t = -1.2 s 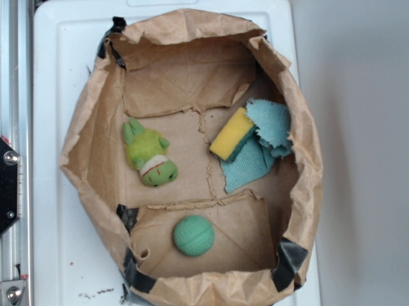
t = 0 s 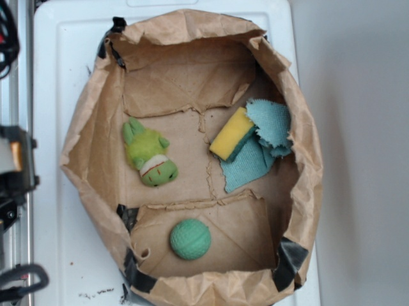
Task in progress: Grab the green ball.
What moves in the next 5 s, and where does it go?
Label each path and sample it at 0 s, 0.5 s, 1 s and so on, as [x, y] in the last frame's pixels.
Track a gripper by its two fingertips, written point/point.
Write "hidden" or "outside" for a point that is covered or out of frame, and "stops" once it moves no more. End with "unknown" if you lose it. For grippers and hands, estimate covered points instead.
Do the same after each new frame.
black robot gripper: outside outside outside [220, 191]/[176, 226] [215, 192]/[170, 227] [196, 182]/[175, 202] [160, 147]/[209, 122] [161, 152]/[209, 126] [164, 170]/[211, 144] [168, 206]/[213, 183] [171, 241]/[216, 222]

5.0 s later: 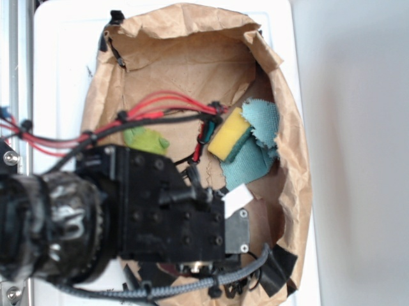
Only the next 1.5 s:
black robot gripper: [171, 241]/[216, 222] [172, 239]/[209, 222] [164, 201]/[202, 185] [169, 153]/[210, 136]

